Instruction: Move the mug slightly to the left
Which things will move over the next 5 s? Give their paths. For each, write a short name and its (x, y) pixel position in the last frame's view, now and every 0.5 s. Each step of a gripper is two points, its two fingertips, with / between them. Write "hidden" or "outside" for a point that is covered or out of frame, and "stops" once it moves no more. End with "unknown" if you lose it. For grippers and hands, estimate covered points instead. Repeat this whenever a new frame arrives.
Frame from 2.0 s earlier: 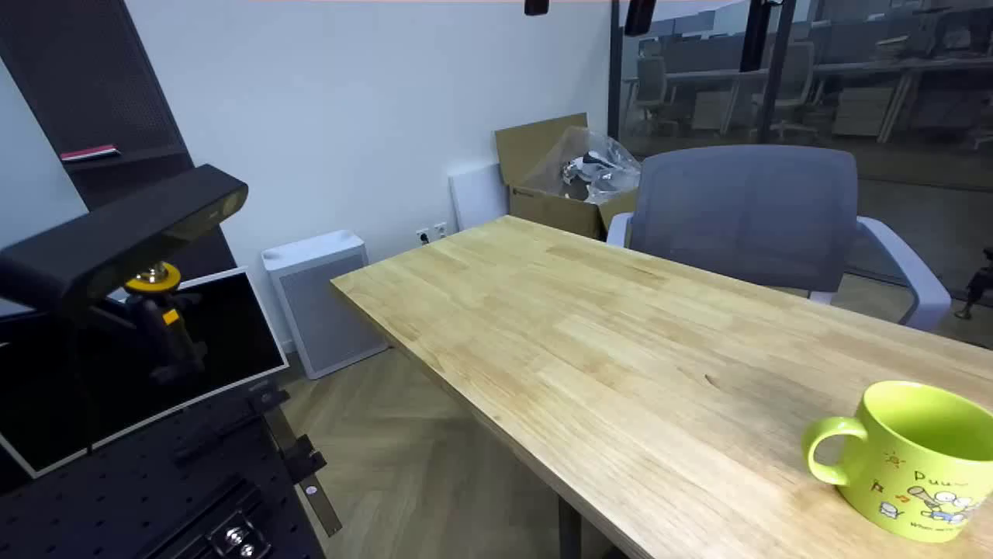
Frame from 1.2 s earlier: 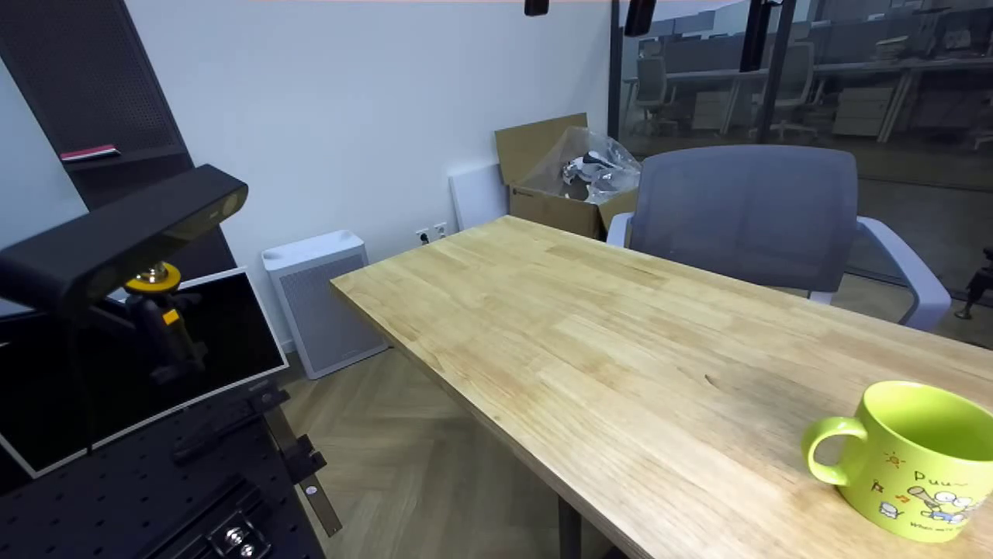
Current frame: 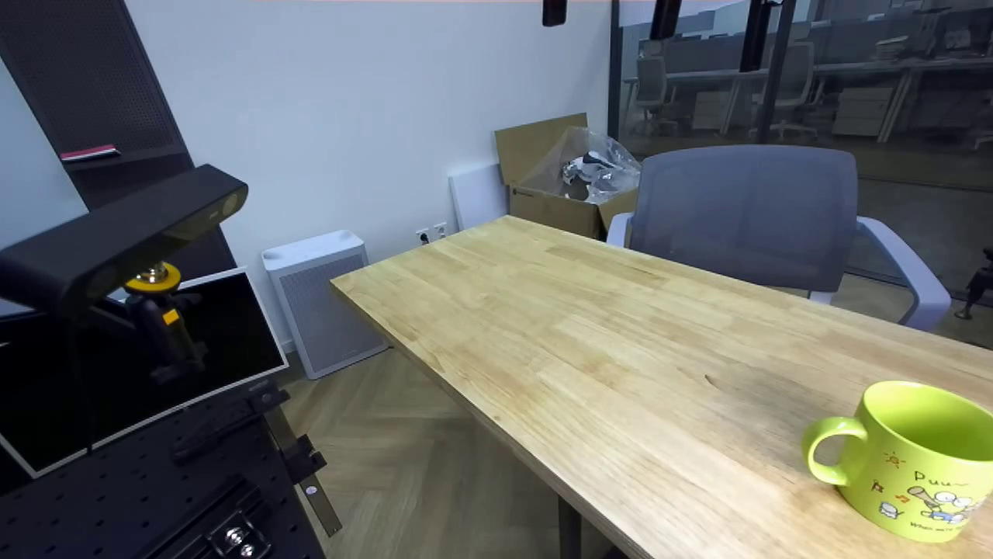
gripper: (663, 30)/(563, 19) (701, 50)/(591, 43) (763, 60)/(645, 53) (863, 90)/(729, 84) (945, 152)/(797, 138) (949, 162)/(802, 144) (945, 167)/(799, 148) (914, 242)/(780, 212) (894, 321)/(768, 279) (899, 376)/(773, 324) (938, 408)/(801, 351)

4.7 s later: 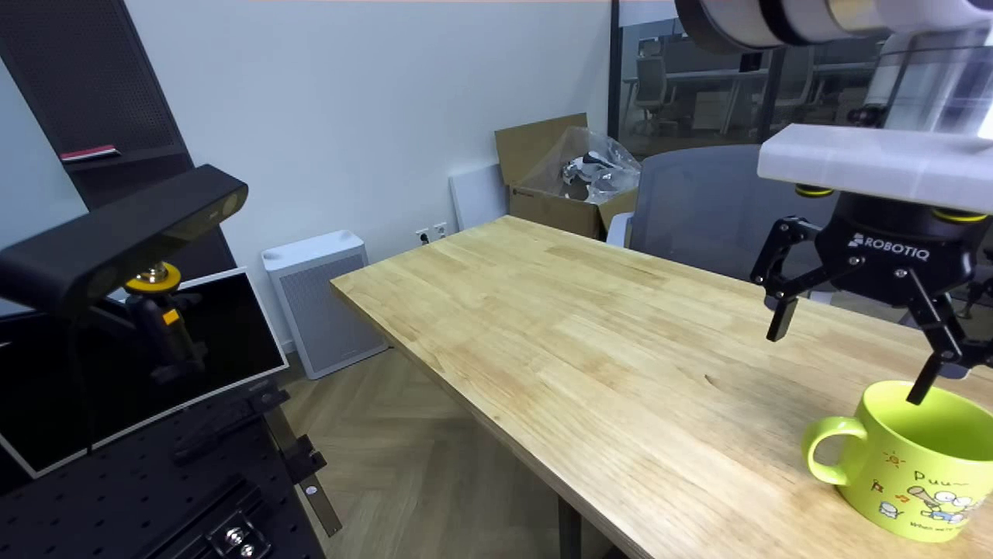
lime green cartoon mug: (912, 461) (912, 461) (912, 461) (912, 461) (912, 461) (912, 461) (903, 463) (896, 460) (882, 440) (865, 412) (838, 386)
gripper: (912, 394)/(782, 339) (957, 410)/(816, 353) (956, 403)/(819, 352) (940, 413)/(810, 363) (930, 425)/(803, 373) (896, 429)/(815, 394) (860, 421)/(843, 414) (858, 417)/(844, 411) (857, 393)/(843, 388) (861, 372)/(847, 367) (797, 341)/(786, 337)

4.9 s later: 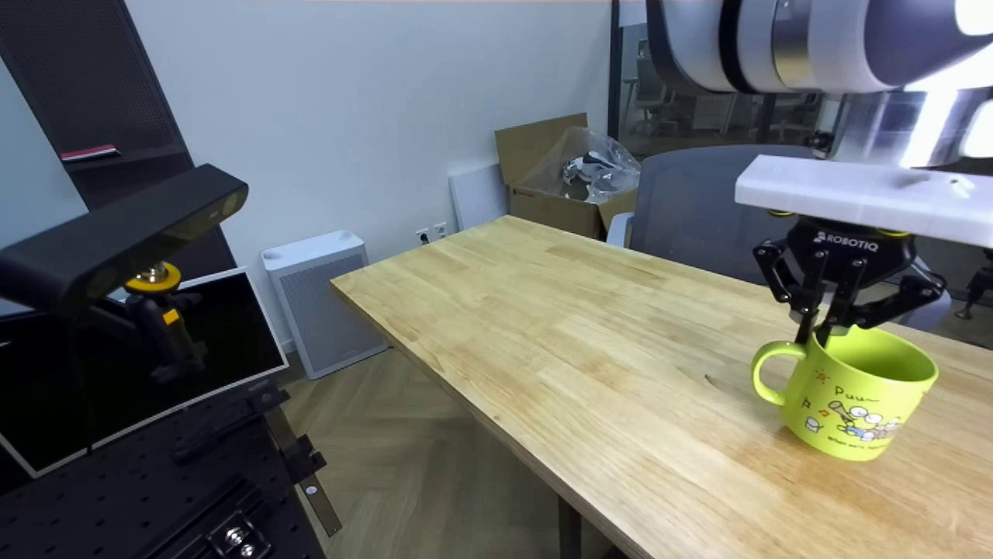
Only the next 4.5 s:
lime green cartoon mug: (852, 391) (800, 370) (749, 349) (707, 335) (706, 351) stops
gripper: (817, 350)/(805, 346) (749, 321)/(739, 318) (702, 304)/(693, 302) (683, 307)/(675, 305) (681, 325)/(673, 323) (695, 329)/(674, 325) (733, 337)/(670, 325) (769, 289)/(684, 279) (784, 213)/(694, 211) (781, 216)/(691, 214)

